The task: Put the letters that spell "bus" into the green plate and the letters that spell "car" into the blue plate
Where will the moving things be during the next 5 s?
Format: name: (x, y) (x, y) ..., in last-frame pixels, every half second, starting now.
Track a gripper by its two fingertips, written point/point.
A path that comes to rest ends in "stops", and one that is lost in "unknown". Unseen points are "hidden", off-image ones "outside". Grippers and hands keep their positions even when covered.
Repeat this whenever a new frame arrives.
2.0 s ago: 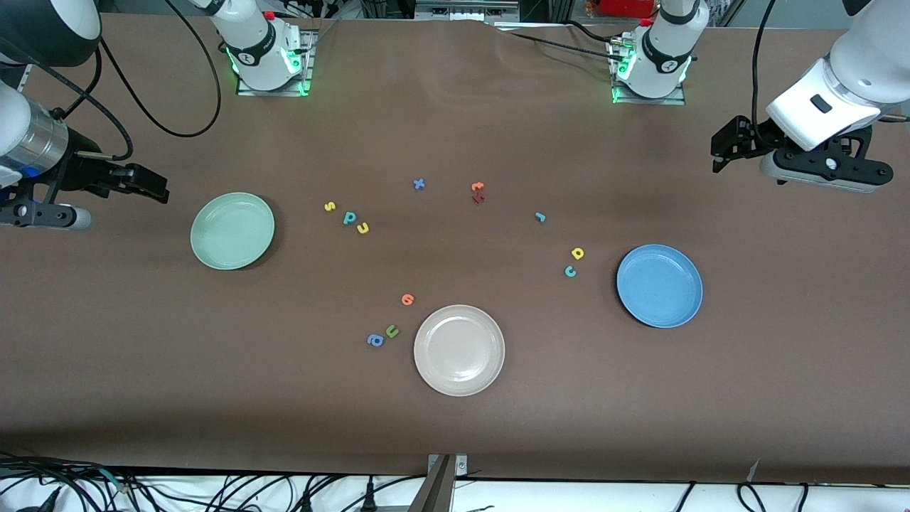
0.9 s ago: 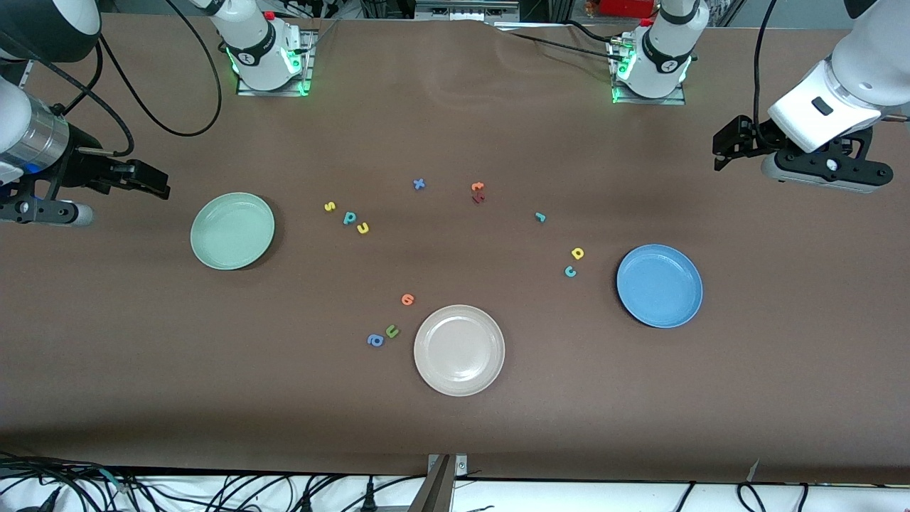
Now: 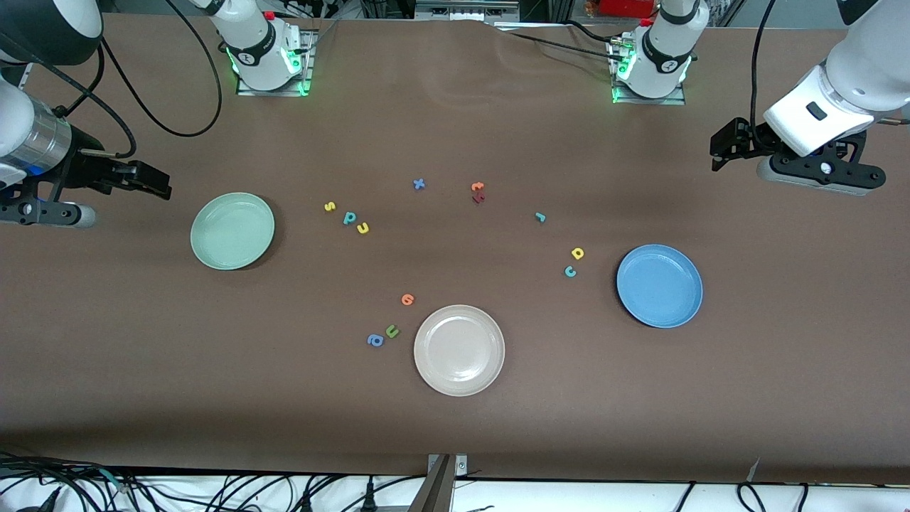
robot's left gripper: (716, 165)/(774, 175) (716, 165)/(774, 175) (716, 163)/(773, 173) (713, 163)/(770, 173) (713, 163)/(770, 173) (713, 163)/(770, 173) (711, 164)/(768, 174) (698, 176)/(752, 186) (626, 201)/(672, 218) (578, 241)/(617, 258) (562, 241)/(597, 258)
robot's right gripper: (114, 190)/(168, 195) (115, 186)/(169, 191) (116, 185)/(170, 190) (116, 185)/(170, 190) (117, 185)/(170, 190) (116, 184)/(170, 189) (116, 184)/(170, 189) (117, 183)/(171, 189) (173, 180)/(223, 190) (266, 195)/(310, 201) (301, 206)/(339, 209)

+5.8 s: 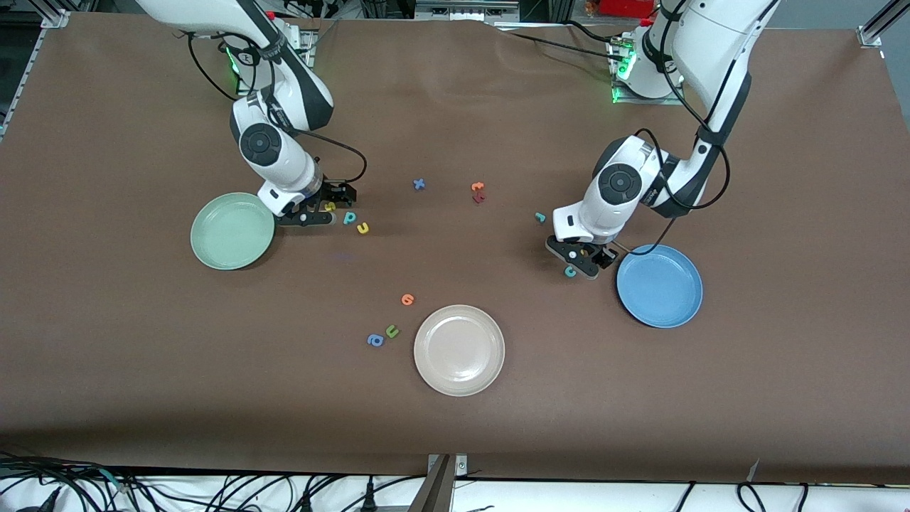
yellow letter s: (330, 206) (330, 206) (330, 206) (330, 206) (330, 206) (330, 206) (328, 206) (309, 205) hidden hidden (232, 208)
yellow letter a: hidden hidden (586, 255) hidden hidden hidden (644, 265) stops
robot's left gripper: (568, 245)/(592, 263) (571, 248)/(587, 261) (575, 253)/(584, 259) (616, 254)/(625, 261) (640, 263)/(649, 271) (623, 255)/(650, 281) (572, 256)/(599, 282) (560, 264)/(582, 286) (561, 264)/(578, 280) (568, 268)/(576, 275) (606, 268)/(615, 275)
robot's right gripper: (313, 203)/(347, 202) (320, 202)/(344, 201) (313, 205)/(336, 204) (316, 207)/(336, 205) (316, 207)/(336, 206) (317, 206)/(338, 206) (323, 206)/(334, 206) (310, 203)/(321, 204) (235, 197)/(247, 197) (216, 205)/(227, 204) (213, 205)/(233, 205)

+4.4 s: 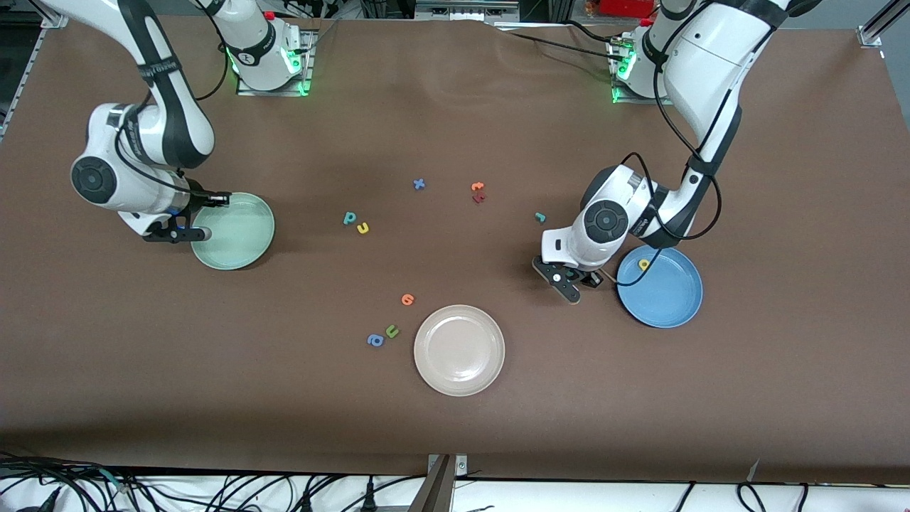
robot's left gripper: (567, 268)/(574, 275) (598, 266)/(607, 273) (628, 274)/(636, 282) (617, 268)/(637, 288) (548, 239)/(583, 255) (519, 213)/(553, 225) (527, 208)/(553, 220) (537, 214)/(547, 220) (538, 218)/(548, 223) (587, 235)/(597, 242) (649, 254)/(659, 263)
robot's right gripper: (214, 203)/(225, 203) (217, 206)/(232, 206) (224, 195)/(262, 200) (301, 199)/(336, 210) (331, 208)/(362, 219) (336, 207)/(363, 216) (333, 208)/(358, 214) (335, 212)/(360, 218) (340, 213)/(358, 218) (341, 214)/(351, 217) (273, 205)/(284, 207)

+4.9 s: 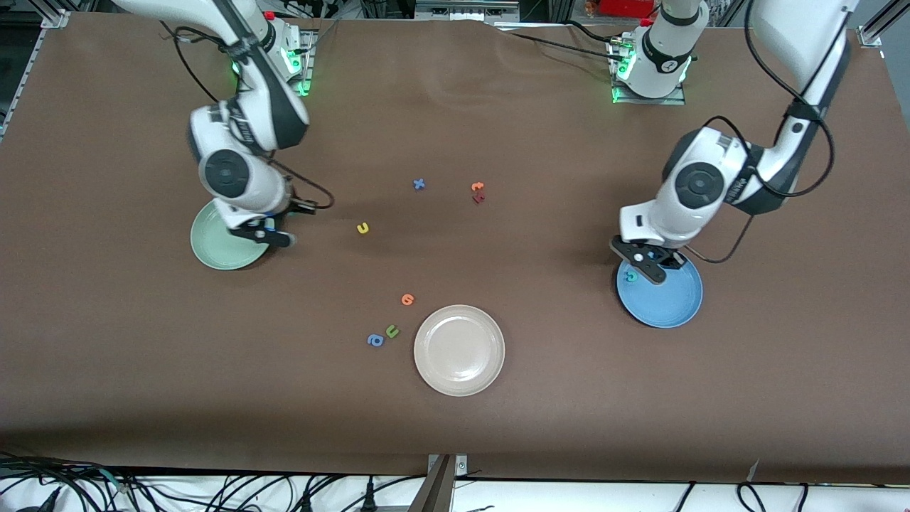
yellow letter u: (363, 228) (363, 228) (363, 228) (363, 228) (363, 228) (363, 228) (363, 228) (363, 228) (324, 227) (273, 227) (223, 226)
robot's left gripper: (641, 252)/(650, 260) (655, 265)/(664, 273) (647, 264)/(673, 288) (656, 223)/(692, 254) (658, 186)/(714, 202) (699, 172)/(757, 186) (707, 176)/(764, 186) (725, 181)/(781, 187) (708, 175)/(766, 180) stops
robot's right gripper: (292, 206)/(303, 208) (233, 214)/(244, 215) (240, 219)/(255, 221) (257, 208)/(294, 215) (327, 212)/(362, 220) (341, 223)/(372, 226) (346, 226)/(376, 227) (354, 227)/(369, 227) (343, 223)/(355, 224) (260, 216)/(273, 216) (202, 222)/(214, 222)

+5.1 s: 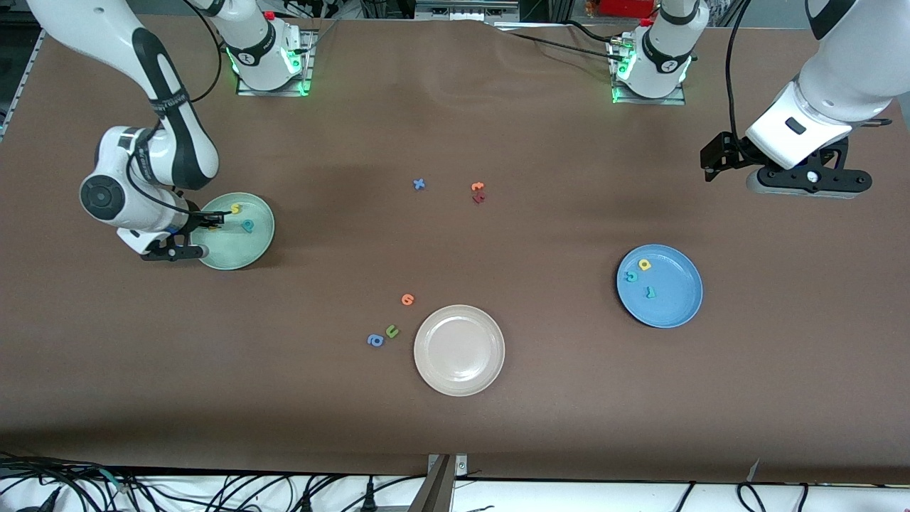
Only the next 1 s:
robot's right gripper: (205, 224)/(218, 223) (201, 225)/(228, 224) (149, 202)/(192, 201)

